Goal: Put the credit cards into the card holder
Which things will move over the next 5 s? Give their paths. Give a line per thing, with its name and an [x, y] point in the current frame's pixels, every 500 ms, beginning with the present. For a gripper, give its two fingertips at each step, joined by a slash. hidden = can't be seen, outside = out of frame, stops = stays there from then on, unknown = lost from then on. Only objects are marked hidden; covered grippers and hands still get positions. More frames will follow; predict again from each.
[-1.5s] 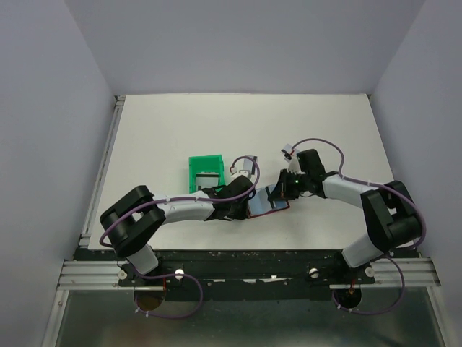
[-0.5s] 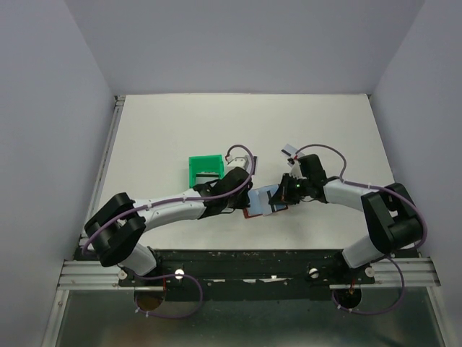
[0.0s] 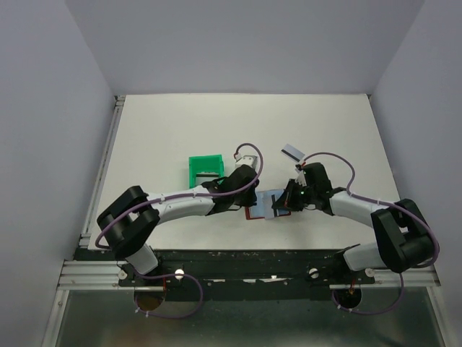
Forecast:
robot's left gripper: [256, 198]/[256, 198] [254, 205]/[254, 205] [256, 204]/[256, 204] [256, 204]/[256, 204] [256, 204]/[256, 204] [256, 204]/[256, 204] [256, 204]/[256, 204] [256, 204]/[256, 204] [253, 204]/[253, 204] [246, 206]/[246, 206] [247, 206]/[247, 206]
robot's right gripper: [274, 206]/[274, 206] [276, 205]/[276, 205] [275, 195]/[275, 195] [277, 198]/[277, 198] [275, 198]/[275, 198] [275, 199]/[275, 199] [275, 201]/[275, 201] [272, 201]/[272, 201] [270, 201]/[270, 201] stops

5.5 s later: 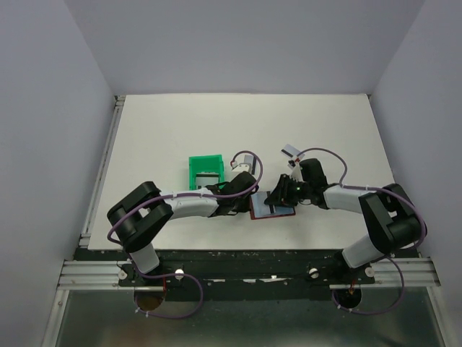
red card holder with clear sleeves: [272, 205] [280, 206] stops
grey card with black stripe: [266, 204] [275, 205] stops
robot's left gripper: [248, 205]/[248, 205] [248, 205]/[248, 205] [249, 205]/[249, 205] [253, 205]/[253, 205] [260, 208]/[260, 208] [261, 208]/[261, 208] [257, 210]/[257, 210] [250, 204]/[250, 204] [276, 197]/[276, 197] [274, 207]/[274, 207] [272, 209]/[272, 209]
robot's right gripper: [265, 202]/[270, 204] [273, 202]/[280, 204] [279, 203]/[288, 205] [284, 202]/[288, 203] [281, 203]/[285, 204] [276, 204]/[279, 205] [278, 190]/[283, 191] [290, 190]/[294, 191] [297, 199]/[298, 199] [298, 201]/[298, 201] [288, 201]/[288, 201]

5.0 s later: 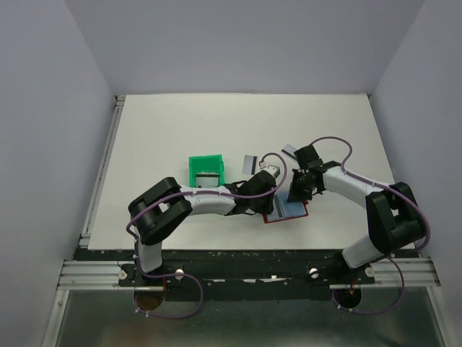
red card holder with clear sleeves: [284, 206] [278, 209] [275, 211] [271, 214] [271, 214] [271, 215] [271, 215] [271, 215] [266, 217] [261, 218] [259, 218]
grey card with black stripe: [274, 207] [268, 212] [265, 214] [261, 216] [261, 217] [261, 217] hidden hidden hidden hidden hidden
robot's left gripper: [272, 209]/[272, 209] [272, 209]/[272, 209] [272, 205]/[272, 205] [273, 206]/[273, 206] [271, 209]/[271, 209] [270, 209]/[270, 209] [261, 213]/[261, 213] [259, 213]/[259, 213] [253, 216]/[253, 216] [249, 217]/[249, 217] [240, 216]/[240, 216]
robot's right gripper: [288, 201]/[288, 201] [278, 203]/[278, 203] [275, 206]/[275, 206] [274, 207]/[274, 207] [278, 201]/[278, 201] [277, 208]/[277, 208] [277, 208]/[277, 208] [279, 204]/[279, 204] [272, 202]/[272, 202] [271, 211]/[271, 211] [285, 207]/[285, 207]

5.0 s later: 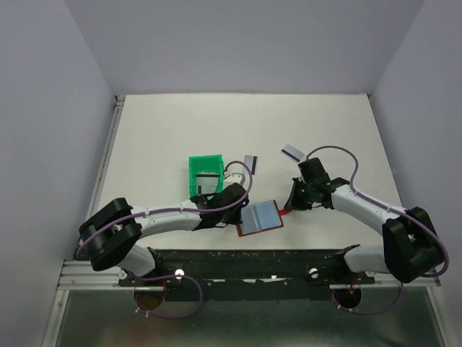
green plastic bin: [206, 178] [206, 178] [206, 178] [207, 180] [203, 181] [187, 177] [182, 175] stops
robot's left gripper: [240, 216]/[240, 216] [228, 222]/[228, 222] [242, 215]/[242, 215] [239, 192]/[239, 192] [234, 180]/[234, 180] [207, 173]/[207, 173] [212, 170]/[215, 170] [214, 175]/[217, 175] [213, 178]/[216, 178] [216, 175]/[220, 175] [242, 144]/[251, 144]
robot's right gripper: [285, 207]/[285, 207] [283, 201]/[283, 201] [282, 192]/[282, 192] [281, 187]/[282, 188] [283, 188]/[286, 189] [278, 182]/[284, 184] [254, 143]/[261, 144] [246, 147]/[252, 148] [245, 150]/[252, 151] [251, 160]/[258, 162] [283, 154]/[291, 157]

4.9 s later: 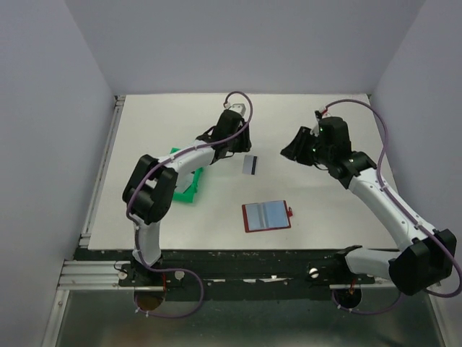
grey card with black stripe: [250, 165] [250, 165] [250, 165] [247, 173] hidden [246, 179] [245, 180] [245, 181] [245, 188] [241, 213] [240, 219]
robot's left gripper: [241, 144]/[250, 145] [251, 150]/[258, 151] [249, 155]/[253, 156] [247, 166]/[251, 167] [245, 186]/[248, 187] [237, 186]/[242, 187] [244, 158]/[249, 159] [246, 167]/[250, 168] [249, 177]/[253, 178] [239, 200]/[243, 200] [224, 216]/[228, 216]
robot's right gripper: [283, 152]/[290, 154] [291, 172]/[300, 174] [292, 176]/[300, 178] [292, 176]/[300, 178] [292, 176]/[301, 179] [292, 180]/[300, 182] [295, 186]/[303, 188] [296, 188]/[304, 190] [296, 188]/[305, 190] [297, 192]/[305, 194] [296, 193]/[305, 195]

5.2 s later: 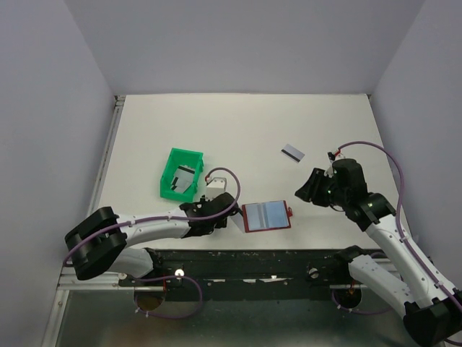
red card holder with clear sleeves: [266, 216] [266, 216] [266, 216] [266, 216] [266, 216] [266, 216] [266, 216] [271, 215] [276, 214] stops
robot's left gripper: [216, 216]/[223, 217] [234, 207]/[242, 209] [236, 215]/[242, 216] [226, 225]/[231, 226] [216, 224]/[222, 225] [212, 223]/[218, 223] [214, 221]/[220, 221] stops
robot's right gripper: [296, 193]/[305, 195] [297, 193]/[305, 196] [297, 195]/[305, 198] [295, 195]/[303, 198] [264, 204]/[272, 205] [237, 217]/[240, 217] [239, 220]/[240, 220] [245, 219]/[246, 219] [254, 218]/[255, 218] [257, 217]/[257, 217] [251, 214]/[253, 213]

